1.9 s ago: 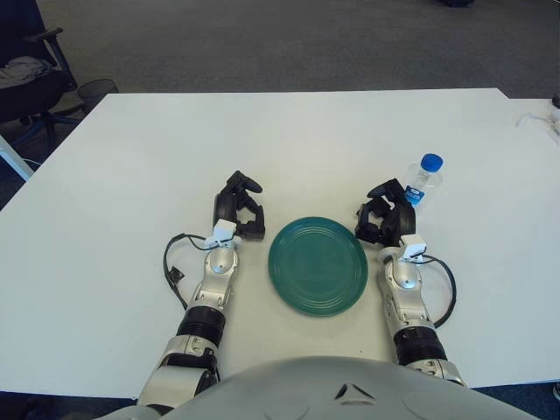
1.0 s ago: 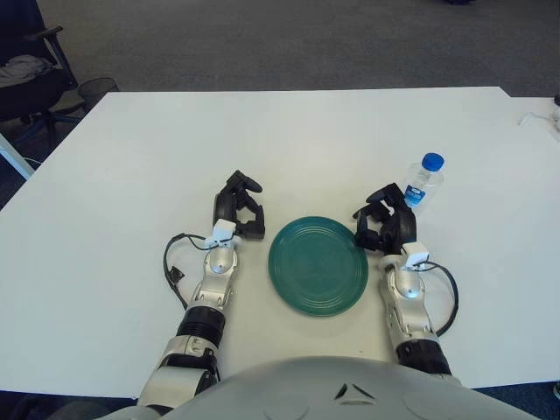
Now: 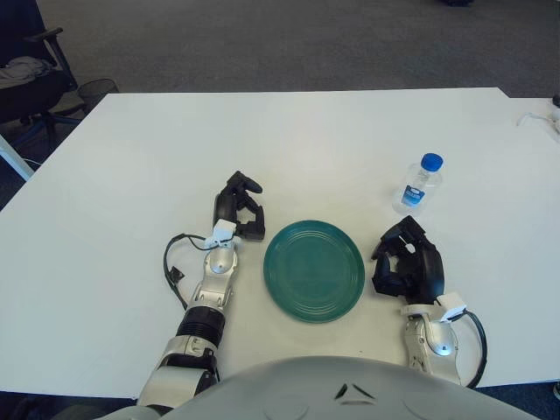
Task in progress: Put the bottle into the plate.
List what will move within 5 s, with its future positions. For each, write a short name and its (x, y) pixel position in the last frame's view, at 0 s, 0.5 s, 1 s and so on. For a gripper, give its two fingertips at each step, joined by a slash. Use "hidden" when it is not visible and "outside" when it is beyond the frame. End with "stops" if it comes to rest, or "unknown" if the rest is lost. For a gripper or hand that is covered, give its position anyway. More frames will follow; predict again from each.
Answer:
clear plastic bottle with blue cap: (418, 186) (418, 186) (418, 186) (418, 186) (416, 185) (415, 185) (414, 182) (413, 174) (413, 169) stops
right gripper: (382, 254)/(380, 243) (391, 250)/(392, 239) (404, 247)/(406, 236) (423, 237)/(428, 228) (438, 216)/(446, 209) (435, 198)/(445, 194) (417, 194)/(431, 186) (386, 197)/(414, 178) (366, 200)/(407, 173) (359, 201)/(415, 173) (360, 200)/(416, 173)

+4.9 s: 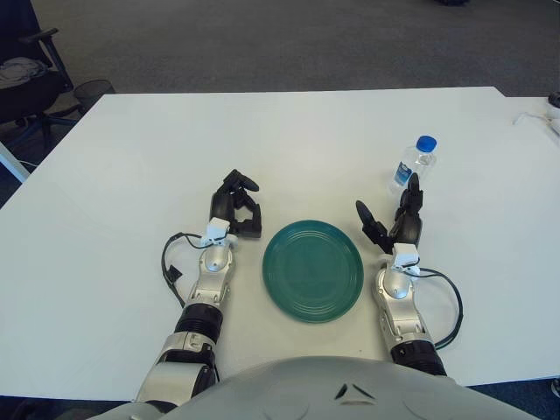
left gripper: (257, 204)/(258, 189) (257, 204)/(258, 189) (258, 205)/(259, 190) (256, 203)/(257, 188) (255, 201)/(255, 187) (254, 202)/(255, 187) (254, 202)/(255, 187) (250, 202)/(251, 188) (247, 203)/(248, 188) stops
right gripper: (358, 200)/(415, 173) (367, 199)/(421, 174) (380, 199)/(444, 185) (386, 199)/(464, 192) (387, 195)/(467, 192) (393, 185)/(470, 180) (399, 175)/(472, 168) (415, 172)/(490, 174) (423, 171)/(497, 176) (413, 169)/(484, 169) (401, 170)/(469, 164)

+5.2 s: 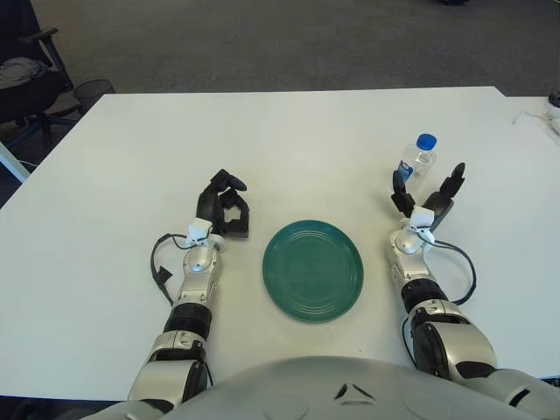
right gripper: (396, 171)/(463, 163) (387, 172)/(444, 157) (383, 172)/(438, 156) (401, 168)/(457, 159) (414, 166)/(472, 161) (420, 164)/(478, 162) (411, 161)/(465, 158) (399, 162)/(450, 154) (393, 163)/(443, 152) (389, 163)/(439, 153) (389, 161)/(438, 152)

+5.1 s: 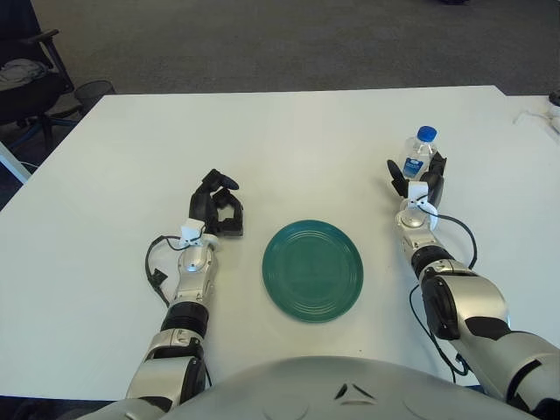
clear plastic bottle with blue cap: (417, 157) (417, 157) (415, 157) (418, 162) (418, 166) (417, 167) (416, 168) (411, 171) (390, 173) (374, 174) (366, 177)
right gripper: (389, 160)/(437, 152) (391, 157)/(438, 151) (398, 158)/(431, 157) (406, 161)/(432, 162) (408, 165)/(433, 165) (409, 166)/(432, 166) (407, 167)/(431, 166) (403, 171)/(427, 168) (384, 176)/(405, 162) (369, 180)/(389, 158) (362, 184)/(380, 156)

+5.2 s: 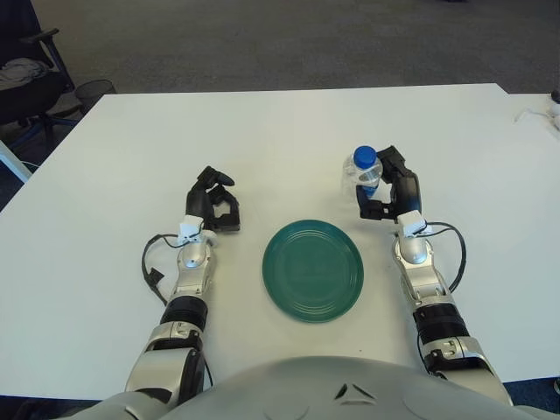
clear plastic bottle with blue cap: (362, 178) (353, 186) (344, 197) (333, 214) (323, 230) (317, 237) (317, 236) (319, 234) (322, 239) (324, 249) (324, 261)
round green plate: (313, 271) (313, 271) (313, 271) (314, 272) (315, 273) (315, 273) (315, 273) (315, 273) (319, 270) (326, 265) (329, 271)
left gripper: (235, 199)/(235, 184) (237, 200)/(236, 185) (239, 200)/(238, 186) (240, 201)/(240, 186) (241, 201)/(241, 186) (242, 201)/(243, 186) stops
right gripper: (360, 186)/(376, 156) (351, 195)/(364, 164) (343, 206)/(351, 174) (333, 226)/(336, 191) (323, 247)/(321, 208) (318, 256)/(313, 216) (318, 256)/(312, 216) (319, 253)/(314, 214) (326, 259)/(315, 217) (336, 271)/(313, 225) (341, 276)/(305, 217)

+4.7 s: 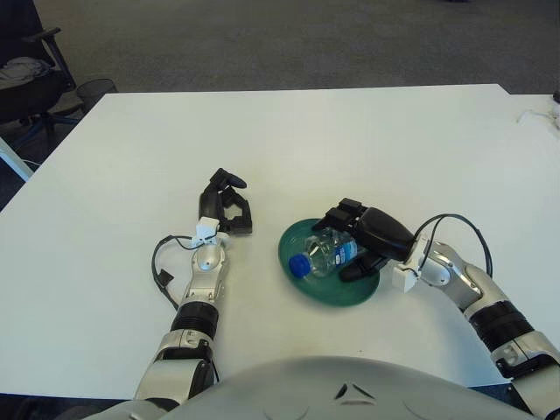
right gripper: (340, 276)/(312, 228) (342, 276)/(306, 215) (343, 277)/(306, 210) (349, 270)/(313, 200) (365, 252)/(331, 179) (394, 231)/(357, 149) (405, 219)/(368, 145) (398, 213)/(365, 159) (391, 207)/(362, 174) (382, 208)/(363, 171) (379, 188)/(361, 173)

